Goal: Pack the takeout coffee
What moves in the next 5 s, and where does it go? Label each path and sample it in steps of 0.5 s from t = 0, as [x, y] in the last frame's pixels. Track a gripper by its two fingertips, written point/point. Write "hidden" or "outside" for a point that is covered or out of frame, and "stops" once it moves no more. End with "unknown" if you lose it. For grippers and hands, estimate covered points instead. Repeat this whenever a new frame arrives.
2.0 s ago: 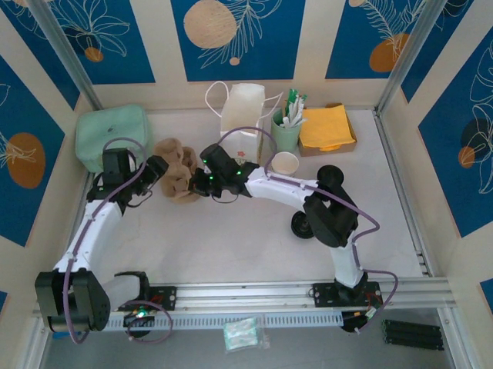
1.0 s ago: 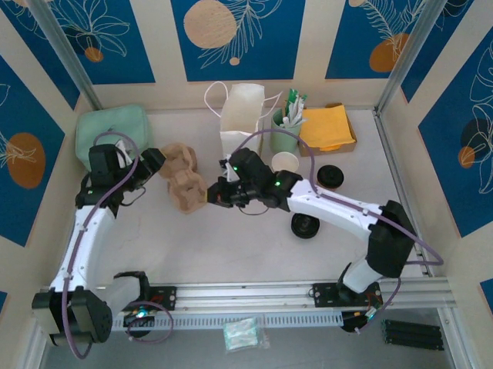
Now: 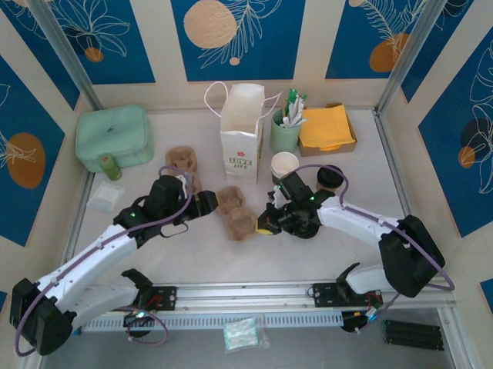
brown pulp cup carrier: [237, 213] [242, 214] [242, 214] [241, 215] [241, 215] [240, 216] [240, 216] [244, 209] [253, 194] [262, 177] [270, 160]
robot's left gripper: [198, 207]/[216, 200] [202, 209]/[221, 203] [195, 209]/[220, 203] [181, 212]/[205, 204] [177, 214]/[201, 205] [176, 214]/[200, 204] [175, 215]/[199, 205] [175, 191]/[200, 182] [181, 139]/[207, 131] [197, 105]/[215, 98] [206, 105]/[215, 101]
robot's right gripper: [258, 229]/[258, 230] [259, 223]/[269, 227] [240, 212]/[253, 210] [237, 216]/[250, 212] [235, 214]/[248, 210] [235, 217]/[247, 212] [238, 216]/[245, 213] [242, 209]/[249, 206] [254, 191]/[261, 189] [265, 164]/[273, 165] [269, 157]/[276, 158]

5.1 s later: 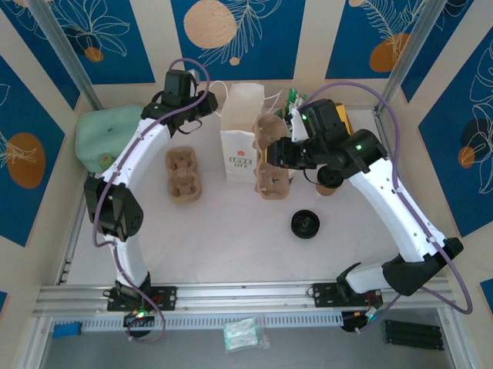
brown pulp cup carrier: [271, 157] [263, 145] [255, 134] [246, 122] [244, 117] [242, 111] [238, 111] [234, 119] [233, 129] [233, 139] [234, 148]
white paper bag: [242, 134] [242, 141] [242, 148] [243, 155] [243, 156] [243, 156] [241, 157] [237, 160] [236, 164] [236, 168] [236, 171]
robot's left gripper: [207, 104]/[213, 102] [209, 117]/[211, 116] [212, 133]/[214, 131] [216, 149]/[218, 147] [209, 153]/[217, 146] [199, 136]/[210, 129] [207, 139]/[208, 138] [205, 139]/[206, 139] [203, 144]/[204, 143] [203, 147]/[203, 147] [203, 148]/[203, 148]
robot's right gripper: [269, 156]/[277, 157] [269, 148]/[276, 149] [259, 133]/[266, 134] [245, 124]/[252, 125] [238, 119]/[245, 119] [239, 110]/[246, 111] [237, 112]/[244, 111] [231, 118]/[237, 117] [227, 138]/[233, 135] [232, 143]/[238, 140] [233, 151]/[239, 149]

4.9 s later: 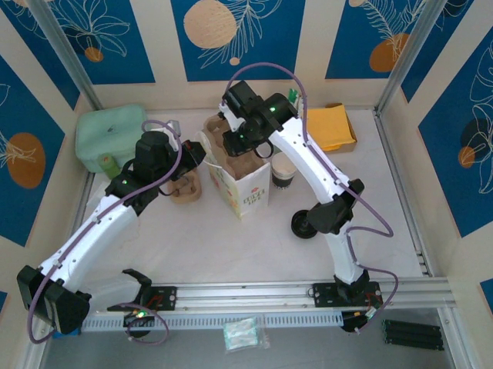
brown pulp cup carrier: [233, 147] [236, 152] [237, 156] [239, 159] [241, 160] [239, 161] [236, 163] [236, 166] [237, 166] [238, 169] [239, 176]
robot's right gripper: [232, 150]/[238, 147] [236, 155]/[242, 152] [237, 162]/[243, 159] [238, 166]/[243, 163] [239, 169]/[245, 166] [236, 169]/[242, 166] [235, 168]/[240, 165] [235, 172]/[240, 169] [238, 175]/[243, 172] [239, 179]/[244, 177] [242, 188]/[246, 186]

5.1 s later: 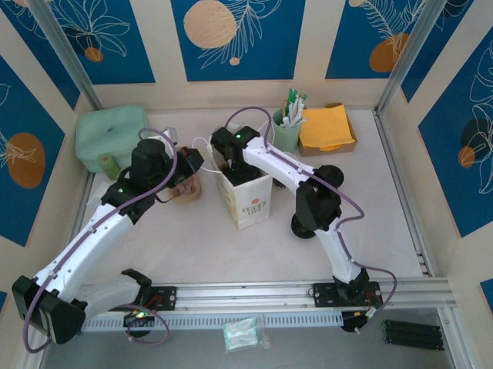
robot's left gripper: [201, 155]/[202, 155] [200, 158]/[200, 157] [200, 159]/[200, 159] [200, 157]/[200, 157] [198, 158]/[198, 157] [197, 158]/[199, 157] [194, 158]/[202, 153] [189, 154]/[202, 147] [185, 150]/[202, 144] [181, 147]/[205, 140] [182, 142]/[206, 136]
robot's right gripper: [242, 188]/[246, 186] [242, 190]/[247, 188] [240, 193]/[245, 191] [236, 197]/[247, 194] [228, 188]/[245, 183] [221, 173]/[239, 167] [220, 168]/[238, 162] [222, 166]/[239, 160] [225, 165]/[242, 159] [226, 165]/[243, 158] [228, 162]/[245, 155]

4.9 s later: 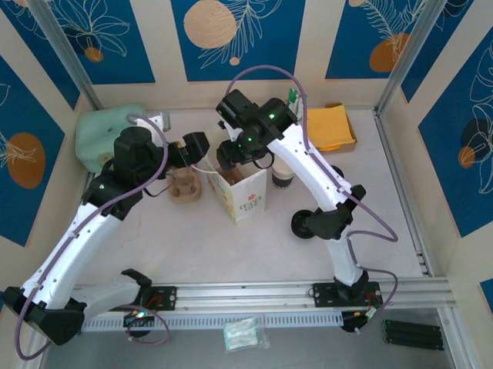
brown coffee cup with black lid: [329, 180] [329, 180] [329, 180] [329, 180] [329, 180] [329, 180] [329, 180] [329, 180] [323, 180] [314, 179] [304, 184]
robot's left gripper: [181, 144]/[206, 137] [189, 138]/[213, 133] [213, 139]/[239, 139] [222, 140]/[248, 141] [224, 141]/[250, 143] [224, 141]/[250, 143] [225, 141]/[250, 143] [225, 141]/[250, 143] [225, 141]/[250, 143] [224, 141]/[249, 142] [220, 144]/[246, 146]
robot's right gripper: [228, 164]/[245, 157] [237, 152]/[256, 145] [293, 144]/[314, 143] [327, 162]/[346, 168] [324, 166]/[344, 172] [323, 167]/[344, 172] [323, 168]/[344, 173] [322, 171]/[343, 176] [321, 172]/[339, 176] [313, 166]/[333, 169] [297, 175]/[318, 175]

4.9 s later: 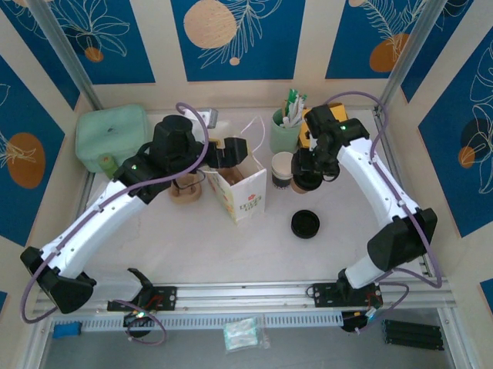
brown coffee cup with black lid: [306, 179] [294, 206] [287, 235] [285, 239] [282, 244] [282, 244] [282, 244] [282, 244] [282, 245] [281, 240] [280, 234]
robot's left gripper: [221, 143]/[246, 145] [218, 145]/[244, 147] [218, 145]/[243, 147] [217, 145]/[243, 147] [217, 145]/[243, 147] [217, 145]/[243, 147] [217, 146]/[243, 147] [217, 146]/[243, 147] [218, 146]/[243, 147] [215, 145]/[241, 147] [207, 145]/[235, 146]
robot's right gripper: [300, 171]/[321, 172] [287, 198]/[308, 195] [280, 228]/[300, 222] [274, 237]/[293, 231] [272, 239]/[294, 232] [272, 239]/[294, 232] [272, 240]/[295, 232] [272, 240]/[295, 233] [274, 240]/[293, 234] [275, 242]/[294, 235] [272, 233]/[292, 226]

